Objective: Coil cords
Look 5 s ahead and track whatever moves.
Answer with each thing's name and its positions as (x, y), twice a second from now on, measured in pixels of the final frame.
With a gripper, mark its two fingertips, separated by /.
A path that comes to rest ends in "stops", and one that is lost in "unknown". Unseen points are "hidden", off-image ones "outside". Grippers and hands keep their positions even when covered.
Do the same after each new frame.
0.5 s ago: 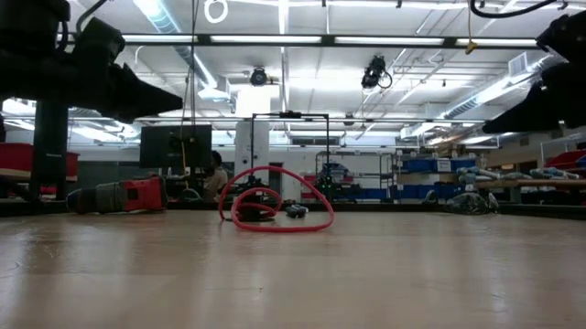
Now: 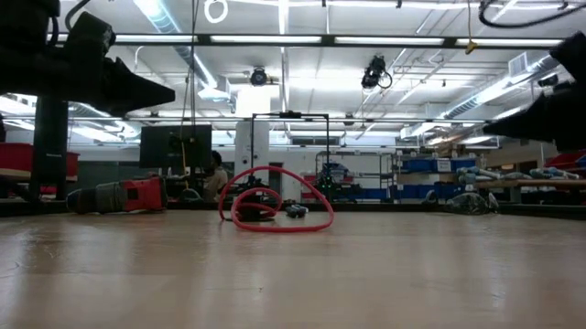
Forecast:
left gripper: (175, 92)/(174, 99) (170, 100)/(169, 106) (165, 108)/(163, 114) stops
right gripper: (483, 128)/(484, 133) (495, 157)/(497, 162) (508, 186)/(510, 192) (449, 133)/(451, 138) (435, 118)/(437, 123) stops

